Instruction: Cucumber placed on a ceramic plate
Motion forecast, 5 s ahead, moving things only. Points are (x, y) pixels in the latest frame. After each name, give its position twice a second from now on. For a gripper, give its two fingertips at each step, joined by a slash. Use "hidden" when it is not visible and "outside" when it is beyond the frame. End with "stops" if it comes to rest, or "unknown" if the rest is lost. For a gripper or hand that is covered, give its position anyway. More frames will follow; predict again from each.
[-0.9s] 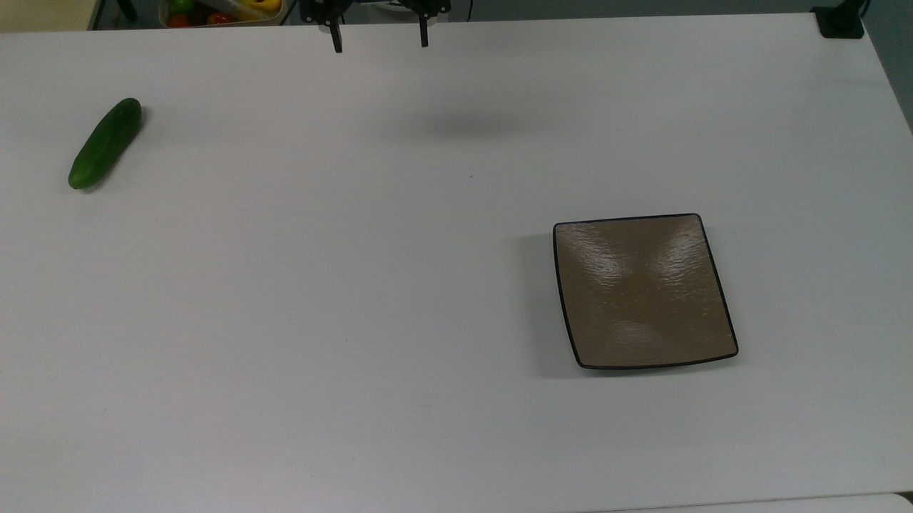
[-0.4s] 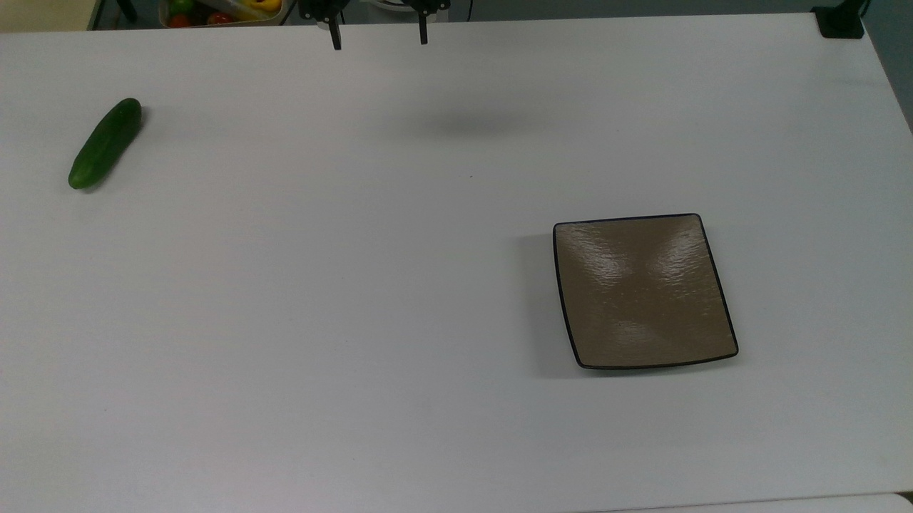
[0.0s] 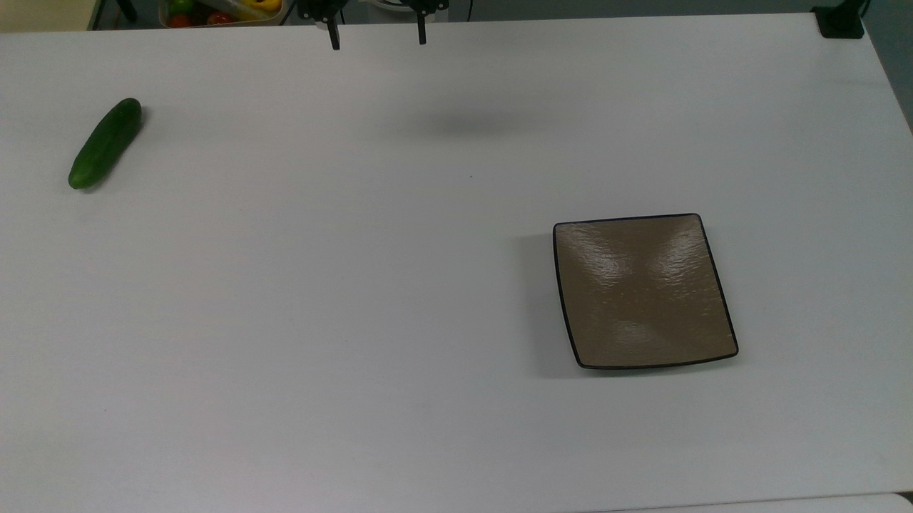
green cucumber: (106, 144) (106, 144) (106, 144) (106, 144) (106, 144) (106, 144) (105, 144) (100, 143) (95, 139) (105, 119) (178, 71)
gripper: (342, 46)/(419, 42) (311, 47)/(388, 40) (208, 34)/(286, 32) (103, 42)/(178, 54) (40, 73)/(105, 94) (50, 105)/(106, 126) (64, 129)/(116, 150) (83, 142)/(114, 154) (86, 145)/(109, 154) (85, 124)/(111, 132) (160, 67)/(192, 70)

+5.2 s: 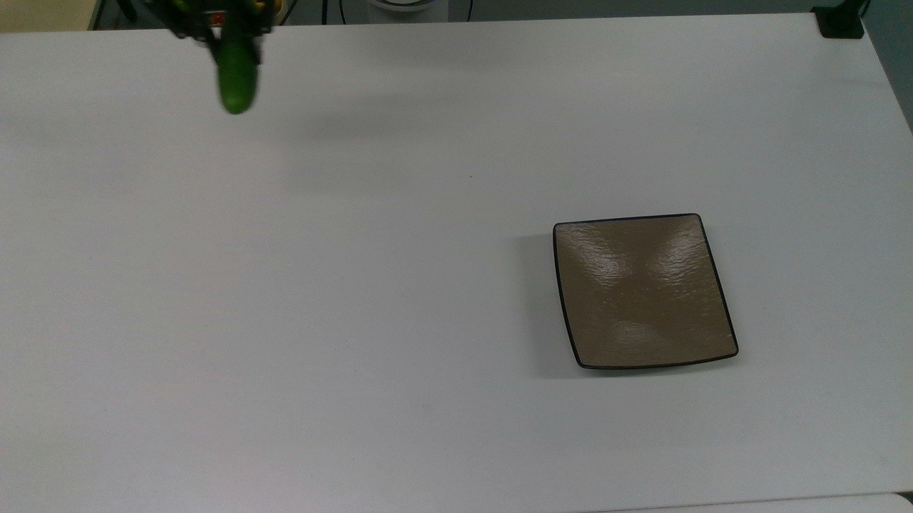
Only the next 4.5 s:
green cucumber: (237, 60) (386, 85) (537, 166) (617, 233) (645, 282) (642, 303) stops
gripper: (223, 62)/(256, 61) (371, 83)/(404, 77) (522, 171)/(557, 165) (597, 242)/(629, 234) (631, 295)/(660, 287) (625, 318)/(661, 308) (606, 312)/(676, 294) (543, 200)/(621, 186) (458, 18)/(538, 11) outside

